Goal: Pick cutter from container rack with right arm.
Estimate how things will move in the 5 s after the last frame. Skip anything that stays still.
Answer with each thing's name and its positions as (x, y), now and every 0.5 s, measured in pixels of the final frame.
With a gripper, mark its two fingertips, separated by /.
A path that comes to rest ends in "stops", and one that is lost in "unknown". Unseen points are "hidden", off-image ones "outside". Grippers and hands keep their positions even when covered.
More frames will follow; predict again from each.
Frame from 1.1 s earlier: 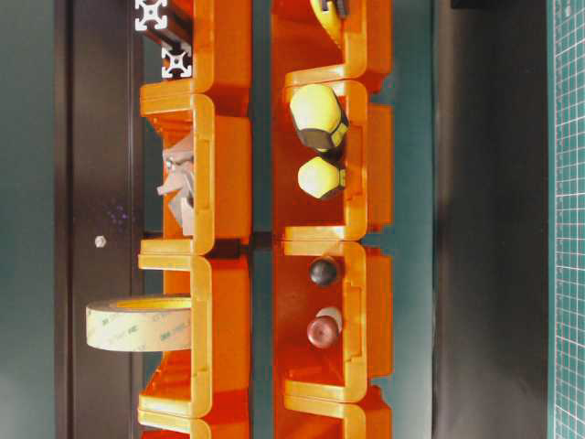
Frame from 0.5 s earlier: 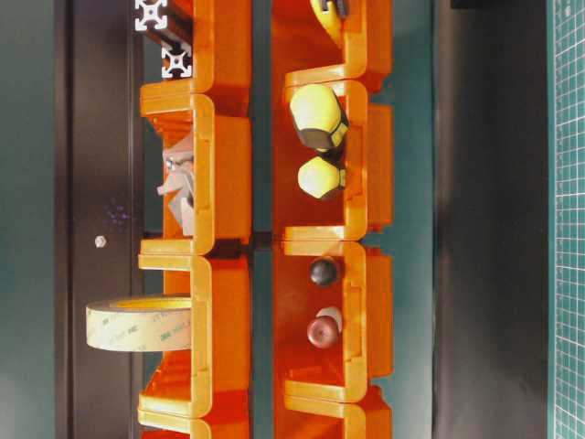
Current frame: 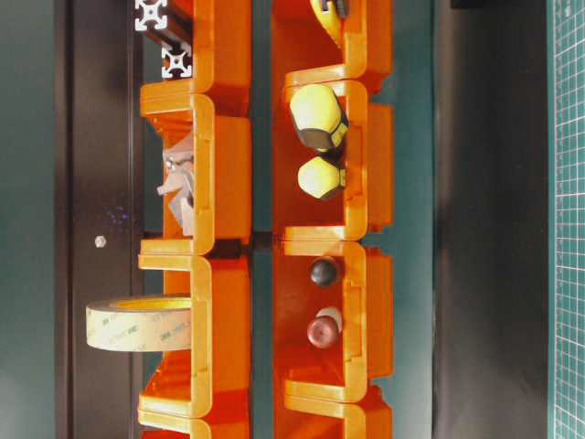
yellow utility knife: (329, 15) (329, 15) (329, 15) (325, 15) (321, 16) (316, 16) (274, 58) (221, 112) (168, 166) (320, 241) (536, 323)
black robot gripper: outside outside outside outside outside outside outside outside (99, 174)/(78, 160) (293, 237)/(260, 232) (547, 321)/(499, 326)

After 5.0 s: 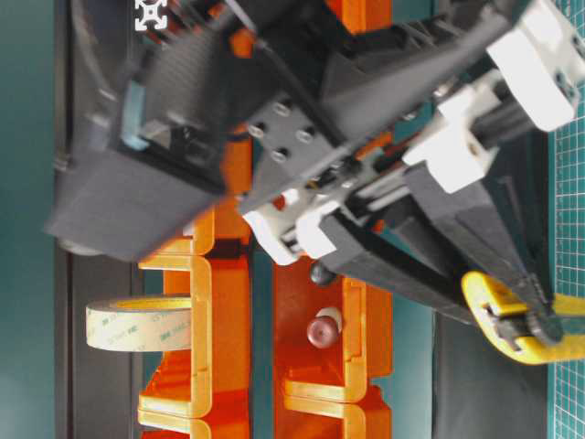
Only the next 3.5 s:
yellow utility knife: (539, 325) (580, 245) hidden hidden hidden hidden hidden hidden
black robot gripper: (551, 322)/(503, 327) (583, 256)/(583, 273) outside outside outside outside outside outside

